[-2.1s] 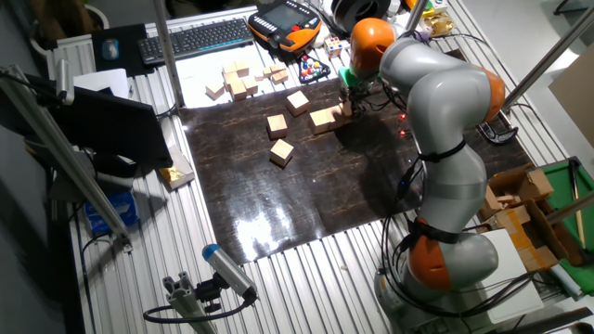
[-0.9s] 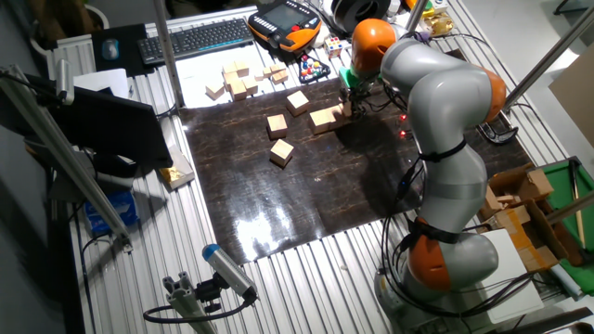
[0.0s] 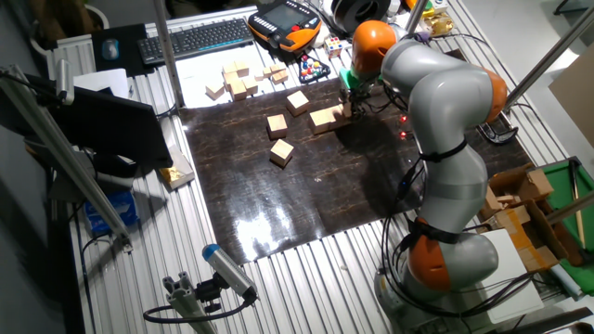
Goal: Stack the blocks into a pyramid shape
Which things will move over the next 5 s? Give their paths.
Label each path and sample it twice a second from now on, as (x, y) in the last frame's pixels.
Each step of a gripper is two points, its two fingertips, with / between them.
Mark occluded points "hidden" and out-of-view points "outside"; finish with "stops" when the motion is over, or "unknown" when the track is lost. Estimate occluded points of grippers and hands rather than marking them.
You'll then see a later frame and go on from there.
gripper: (342, 105)/(348, 119) (341, 105)/(349, 120) (341, 103)/(349, 120) (344, 98)/(353, 116) (340, 94)/(352, 111) (332, 100)/(342, 111) (332, 106)/(335, 109) (332, 107)/(332, 108) stops

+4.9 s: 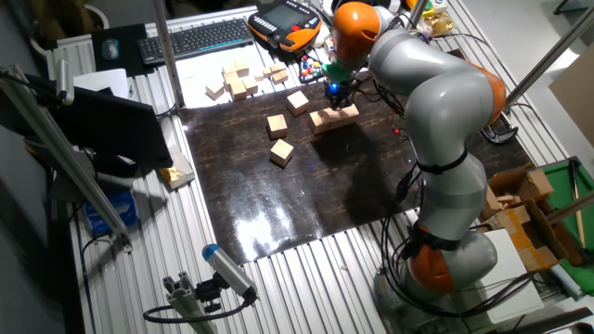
gripper: (331, 107)/(331, 107) (315, 102)/(315, 102) (304, 102)/(305, 102) (303, 102)/(303, 102) (302, 102)/(302, 102) (303, 102)/(304, 102) (303, 102)/(304, 102) (302, 101)/(302, 101) stops

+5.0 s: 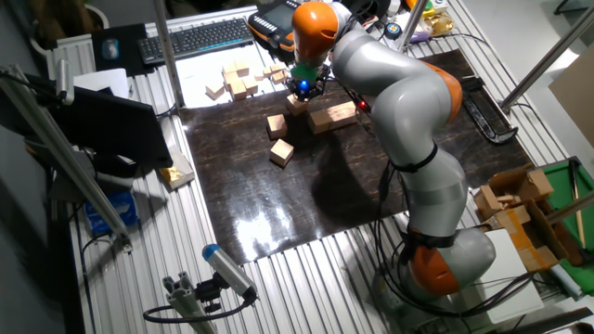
gripper: (299, 99)/(300, 99) (299, 99)/(299, 99) (298, 99)/(298, 99) (298, 98)/(298, 98) (296, 97)/(297, 97) (296, 95)/(296, 95) (293, 97)/(300, 93) (288, 100)/(304, 90) (286, 102)/(304, 92) stops

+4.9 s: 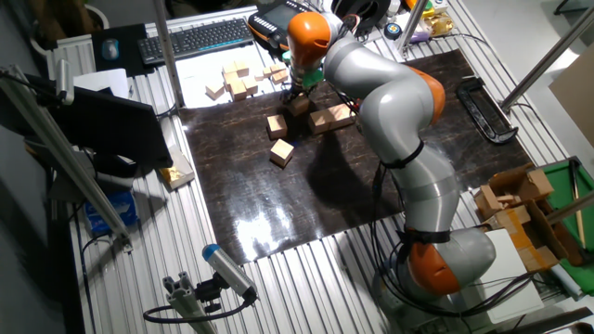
wooden cube: (298, 104) (298, 104) (299, 102) (305, 98) (318, 96) (331, 96) (337, 96) (339, 98) (341, 101) stops
gripper: (286, 104)/(305, 94) (286, 105)/(304, 96) (288, 105)/(302, 97) (293, 99)/(308, 92) (308, 93)/(323, 87) (320, 95)/(336, 90) (325, 98)/(341, 93) (329, 100)/(345, 95) (332, 103)/(348, 98) stops

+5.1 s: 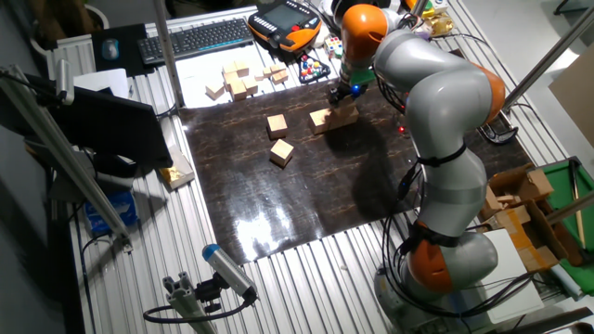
gripper: (333, 106)/(349, 101) (333, 106)/(349, 102) (333, 106)/(349, 102) (333, 107)/(349, 102) (333, 107)/(349, 103) (333, 107)/(349, 103) (332, 107)/(349, 103) (331, 107)/(350, 102) (330, 103)/(351, 98) (326, 98)/(348, 91) (313, 92)/(336, 86)

